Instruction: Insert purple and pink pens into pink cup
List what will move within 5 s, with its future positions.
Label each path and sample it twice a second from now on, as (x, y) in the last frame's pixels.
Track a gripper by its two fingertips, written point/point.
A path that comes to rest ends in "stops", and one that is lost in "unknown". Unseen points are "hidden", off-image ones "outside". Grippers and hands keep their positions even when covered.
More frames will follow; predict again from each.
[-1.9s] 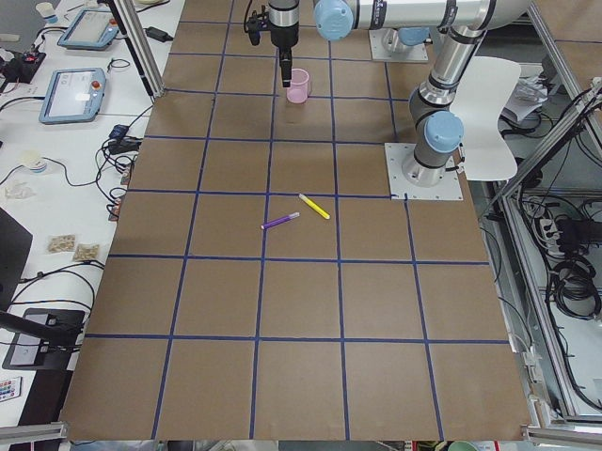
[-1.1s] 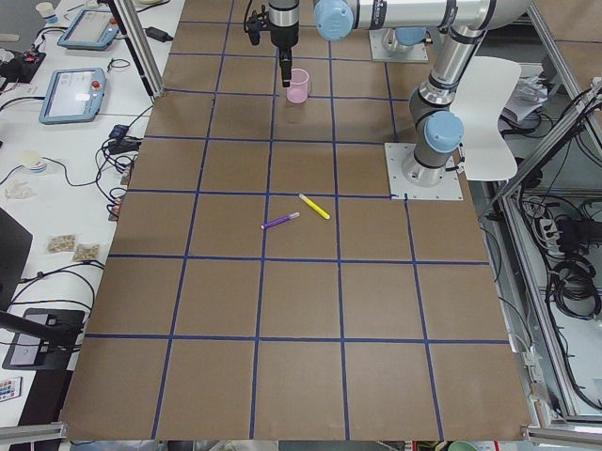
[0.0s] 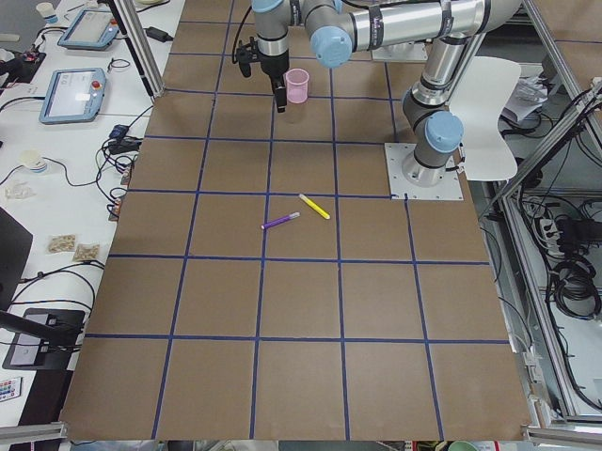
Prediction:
purple pen: (280, 221) (280, 221) (280, 221) (280, 221) (280, 221) (280, 221) (280, 221) (269, 215) (252, 207) (243, 174) (241, 145)
pink pen: hidden hidden hidden (294, 6) (294, 6) (294, 6) hidden hidden hidden hidden (283, 10)
robot's left gripper: (280, 116)/(274, 96) (269, 163)/(261, 141) (262, 203)/(254, 181) (265, 225)/(257, 203) (267, 230)/(260, 210) (268, 230)/(263, 217) (268, 229)/(265, 222) (264, 228)/(262, 224) (239, 219)/(237, 215) (225, 179)/(224, 175) (225, 143)/(224, 139)
robot's right gripper: outside outside outside (303, 4)/(287, 2) (301, 6)/(288, 5) (297, 6)/(293, 6) outside outside outside outside (291, 21)/(286, 20)

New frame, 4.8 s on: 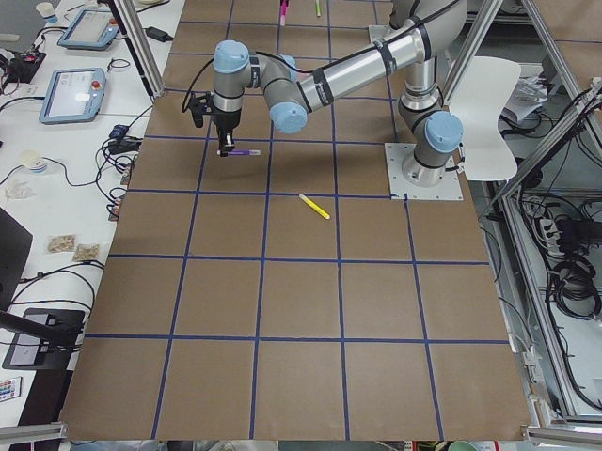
purple pen: (239, 152) (243, 136) (246, 119) (250, 104) (253, 94) (265, 80) (279, 66) (283, 70) (286, 74) (290, 78) (292, 81)
pink pen: (283, 10) hidden hidden hidden (297, 81) stops
robot's left gripper: (224, 156)/(223, 152) (230, 130)/(228, 126) (234, 115)/(233, 111) (236, 106)/(235, 102) (241, 94)/(240, 90) (252, 71)/(250, 68) (268, 65)/(267, 62) (276, 66)/(276, 63) (276, 72)/(275, 69) (277, 76)/(276, 72) (279, 77)/(275, 60)
robot's right gripper: (287, 8)/(283, 7) (294, 33)/(290, 32) (298, 51)/(294, 51) (300, 58)/(294, 58) (300, 41)/(280, 37) (288, 3)/outside outside outside outside stops

